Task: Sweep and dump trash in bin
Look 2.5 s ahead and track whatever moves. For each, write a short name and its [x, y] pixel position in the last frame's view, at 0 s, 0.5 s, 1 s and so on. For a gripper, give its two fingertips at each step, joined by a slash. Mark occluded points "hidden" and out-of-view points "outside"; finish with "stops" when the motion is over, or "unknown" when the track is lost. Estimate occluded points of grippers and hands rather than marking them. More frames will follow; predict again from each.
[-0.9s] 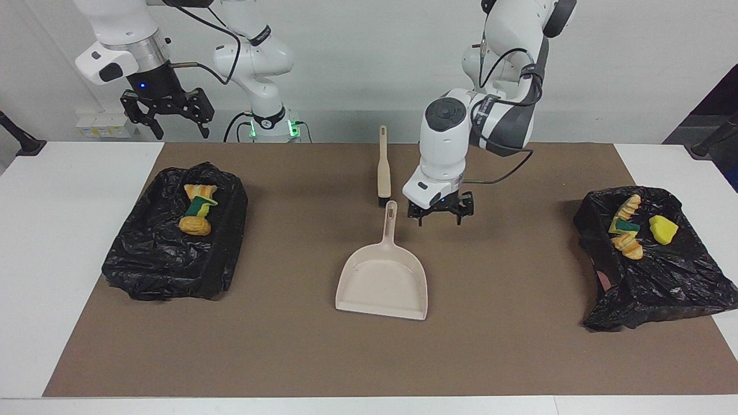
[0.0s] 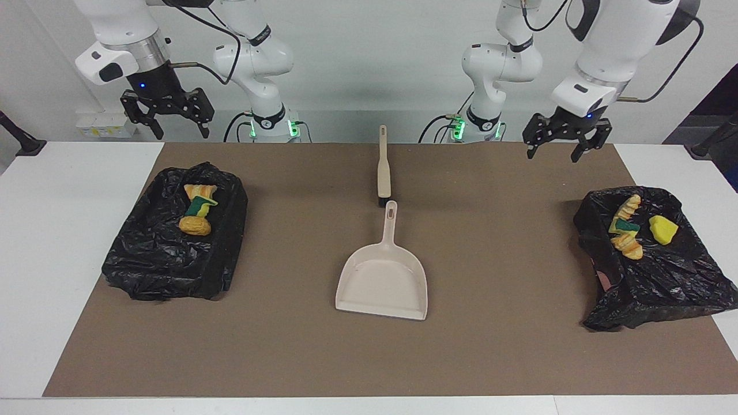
robot's left gripper: [533, 155]/[574, 158] [574, 134]/[616, 136] [582, 135]/[626, 137] [574, 134]/[618, 137] stops

